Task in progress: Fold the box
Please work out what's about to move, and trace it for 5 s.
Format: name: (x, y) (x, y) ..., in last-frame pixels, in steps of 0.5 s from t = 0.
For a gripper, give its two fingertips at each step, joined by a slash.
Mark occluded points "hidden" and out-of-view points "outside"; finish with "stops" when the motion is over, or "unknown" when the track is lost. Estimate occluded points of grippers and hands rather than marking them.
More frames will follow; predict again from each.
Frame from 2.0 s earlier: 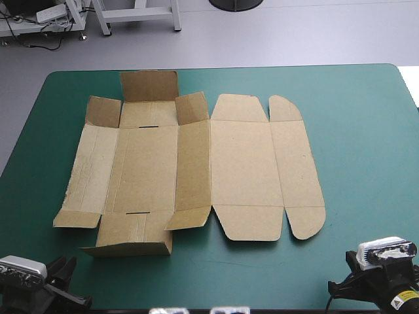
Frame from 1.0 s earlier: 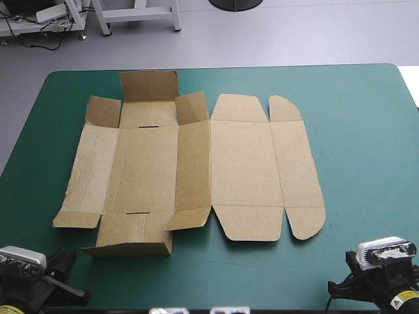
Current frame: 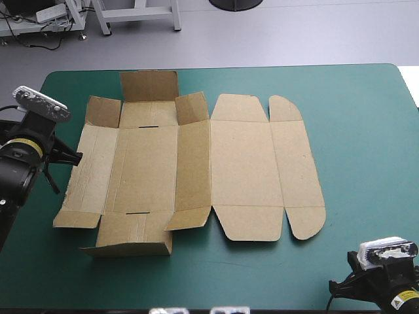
brown cardboard box: (189, 166) (189, 166) (189, 166) (189, 166) (189, 166) (189, 166) (190, 166) (192, 166) (206, 165) (221, 166) (228, 186)
left gripper: (46, 128)/(56, 132) (16, 135)/(24, 139) (35, 164)/(35, 167) (56, 177)/(51, 180) (76, 187)/(66, 192) (85, 181)/(76, 184) (94, 182)/(87, 183) (103, 183)/(98, 183) (111, 159)/(107, 159) (127, 144)/(125, 142) (154, 142)/(152, 140)
right gripper: (350, 253)/(358, 253) (352, 253)/(360, 253) (354, 253)/(362, 253) (354, 253)/(362, 253) (357, 254)/(365, 254) (357, 254)/(365, 254) (357, 254)/(365, 254) (357, 254)/(365, 254) (357, 254)/(365, 254) (357, 254)/(365, 254) (361, 244)/(368, 244)

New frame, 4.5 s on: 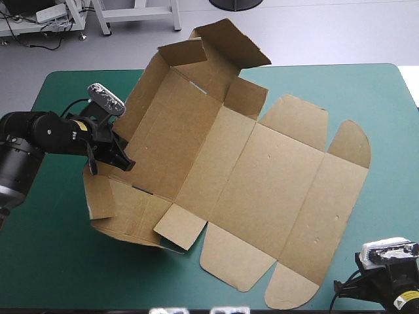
brown cardboard box: (221, 166) (228, 186) (235, 205) (239, 217) (237, 217) (234, 216) (233, 214) (230, 213) (226, 214) stops
left gripper: (127, 144)/(124, 142) (153, 142)/(152, 140) (180, 140)/(179, 137) (197, 139)/(197, 136) stops
right gripper: (357, 254)/(365, 254) (361, 244)/(368, 244) (364, 234)/(372, 234) (364, 211)/(370, 211) (356, 167)/(361, 166) (347, 122)/(351, 121) (335, 101)/(337, 98) (328, 128)/(328, 125) (317, 154)/(317, 151) (312, 158)/(312, 154) (299, 173)/(299, 170)

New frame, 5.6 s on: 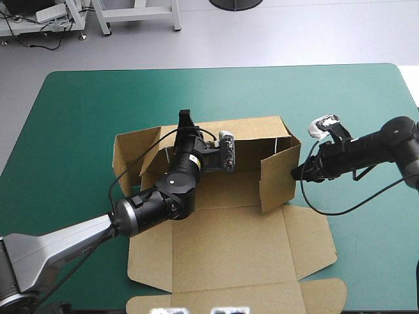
brown cardboard box: (224, 214) (231, 211) (233, 210) (240, 210) (248, 210) (269, 215) (251, 208) (253, 209) (261, 210) (273, 214) (273, 214)
left gripper: (198, 137)/(198, 135) (196, 136)/(196, 133) (197, 136)/(197, 133) (209, 139)/(209, 133) (221, 142)/(221, 133) (246, 160)/(248, 149) (267, 181)/(271, 168) (192, 92)/(205, 80) (93, 82)/(107, 77) (78, 104)/(90, 98) (86, 114)/(99, 108)
right gripper: (292, 175)/(291, 171) (280, 166)/(279, 162) (276, 154)/(276, 150) (277, 145)/(280, 145) (278, 136)/(283, 140) (280, 134)/(286, 140) (280, 131)/(287, 137) (283, 131)/(290, 137) (303, 137)/(308, 139) (295, 136)/(301, 136) (281, 137)/(287, 135)

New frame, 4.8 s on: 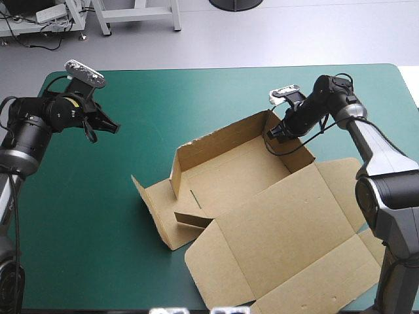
brown cardboard box: (270, 216) (278, 211) (281, 205) (281, 205) (281, 205) (280, 205) (266, 185) (251, 166) (240, 144) (240, 116) (241, 101)
left gripper: (86, 114)/(98, 107) (88, 115)/(101, 109) (88, 117)/(101, 110) (87, 122)/(98, 115) (87, 128)/(95, 119) (86, 133)/(92, 123) (81, 124)/(86, 115) (75, 116)/(80, 106) (75, 105)/(79, 96) (90, 90)/(93, 82) (107, 81)/(108, 74)
right gripper: (280, 140)/(285, 138) (283, 131)/(290, 129) (282, 112)/(295, 109) (285, 113)/(297, 110) (288, 115)/(300, 112) (291, 116)/(302, 113) (284, 104)/(294, 101) (277, 92)/(286, 90) (276, 75)/(283, 73) (288, 43)/(296, 41) (295, 25)/(302, 23)

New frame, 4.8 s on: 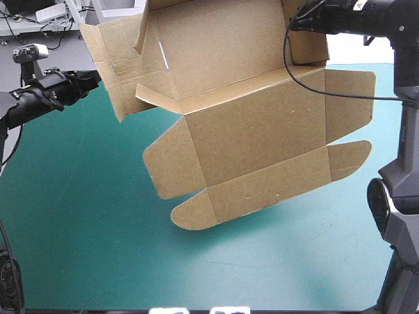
brown cardboard box: (240, 100) (243, 102) (246, 105) (246, 108) (238, 111) (233, 113) (243, 106) (257, 97) (253, 100) (251, 102) (253, 103)
left gripper: (99, 81)/(100, 75) (118, 81)/(119, 74) (137, 81)/(137, 74) (152, 81)/(151, 75) (151, 85)/(150, 78) (137, 78)/(136, 67) (99, 54)/(99, 33) (102, 64)/(105, 51) (128, 75)/(128, 64) (150, 78)/(148, 70) (160, 68)/(159, 61)
right gripper: (295, 24)/(303, 23) (294, 25)/(301, 24) (292, 26)/(300, 24) (288, 28)/(296, 26) (278, 35)/(286, 33) (271, 40)/(279, 38) (286, 35)/(293, 33) (313, 21)/(321, 19) (307, 22)/(315, 21) (302, 24)/(310, 23) (300, 28)/(308, 26)

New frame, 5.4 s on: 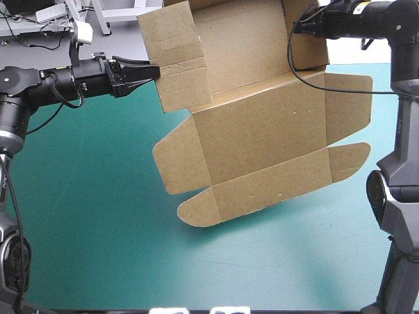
brown cardboard box: (253, 104) (251, 107) (241, 110) (228, 122) (221, 146) (214, 170) (210, 190) (213, 195) (216, 199) (219, 196) (220, 196)
left gripper: (160, 75)/(160, 68) (164, 76)/(162, 69) (171, 66)/(165, 59) (161, 71)/(154, 69) (157, 91)/(150, 91) (152, 112)/(146, 113) (151, 129)/(144, 131) (157, 135)/(150, 136) (163, 141)/(155, 142) (168, 119)/(157, 120) (169, 103)/(157, 106)
right gripper: (299, 28)/(307, 27) (291, 31)/(299, 30) (281, 34)/(289, 33) (269, 46)/(277, 44) (264, 72)/(272, 71) (258, 99)/(266, 97) (254, 121)/(262, 119) (256, 127)/(264, 125) (257, 133)/(265, 130) (262, 118)/(274, 114) (265, 101)/(278, 97)

